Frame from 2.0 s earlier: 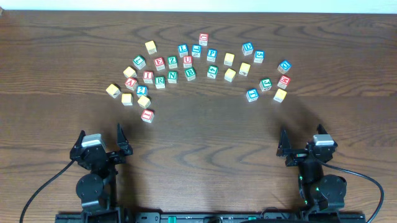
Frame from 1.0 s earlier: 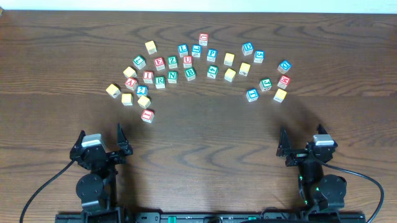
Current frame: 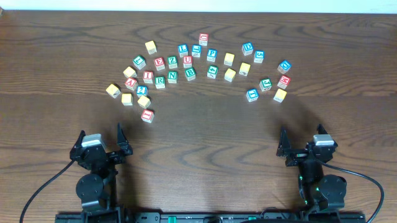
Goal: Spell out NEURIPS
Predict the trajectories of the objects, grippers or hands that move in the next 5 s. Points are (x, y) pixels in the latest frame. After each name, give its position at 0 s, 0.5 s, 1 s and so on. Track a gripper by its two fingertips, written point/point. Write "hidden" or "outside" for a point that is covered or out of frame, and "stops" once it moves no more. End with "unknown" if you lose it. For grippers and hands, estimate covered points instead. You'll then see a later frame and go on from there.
robot's left gripper: (83, 130)/(117, 125) (81, 128)/(114, 122) (74, 114)/(109, 107) (72, 86)/(107, 80) (79, 57)/(114, 54) (92, 48)/(126, 46) (129, 46)/(154, 45) (153, 59)/(175, 60) (160, 60)/(179, 60) (165, 63)/(180, 63) (168, 67)/(181, 67)
robot's right gripper: (283, 127)/(317, 125) (284, 125)/(319, 122) (283, 124)/(318, 120) (286, 102)/(322, 98) (273, 73)/(306, 70) (266, 65)/(296, 65) stops

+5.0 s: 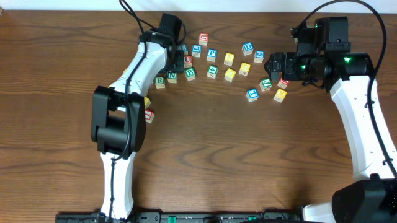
green N block: (172, 77) (172, 77) hidden hidden hidden (171, 106) (173, 107) (177, 109) (178, 110) stops
robot's left gripper: (168, 67)/(181, 67) (171, 75)/(182, 75) (173, 74)/(180, 74) (164, 54)/(172, 54) (156, 76)/(164, 76) (168, 99)/(175, 98) (176, 111)/(183, 111) (178, 107)/(185, 107) stops

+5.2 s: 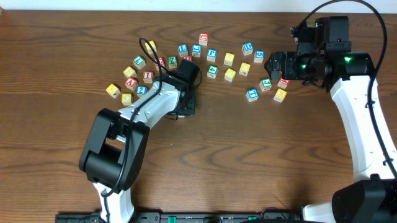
robot's left gripper: (181, 109)/(188, 109) (180, 109)/(189, 110) (179, 109)/(190, 110) (177, 109)/(192, 110) (167, 86)/(185, 87) (140, 84)/(159, 82) stops

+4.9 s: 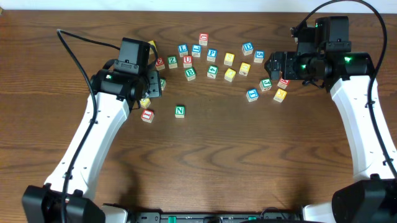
robot's left gripper: (137, 81)/(156, 81) (137, 83)/(157, 81) (137, 83)/(157, 82) (137, 84)/(157, 82) (137, 84)/(157, 82) (137, 83)/(157, 82) (137, 80)/(157, 78) (133, 65)/(155, 63) (138, 59)/(159, 57) (143, 56)/(164, 55) (153, 49)/(171, 47)

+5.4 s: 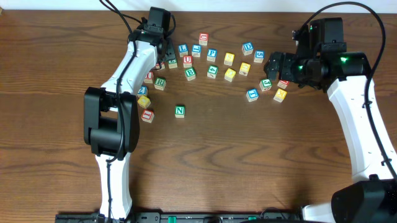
robot's left gripper: (155, 53)/(169, 50) (150, 52)/(163, 49) (152, 58)/(165, 56) (152, 59)/(165, 60) (154, 51)/(167, 56) (149, 54)/(163, 60) (154, 60)/(166, 67) (157, 60)/(168, 66) (158, 63)/(168, 68) (155, 64)/(162, 66) (153, 67)/(162, 68)

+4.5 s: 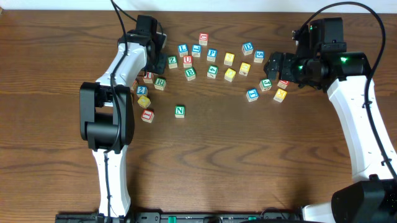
robot's left gripper: (155, 64)/(162, 66) (153, 67)/(162, 68) (154, 66)/(161, 67) (149, 43)/(158, 44) (187, 84)/(196, 85) (189, 103)/(197, 102) (193, 112)/(201, 113) stops

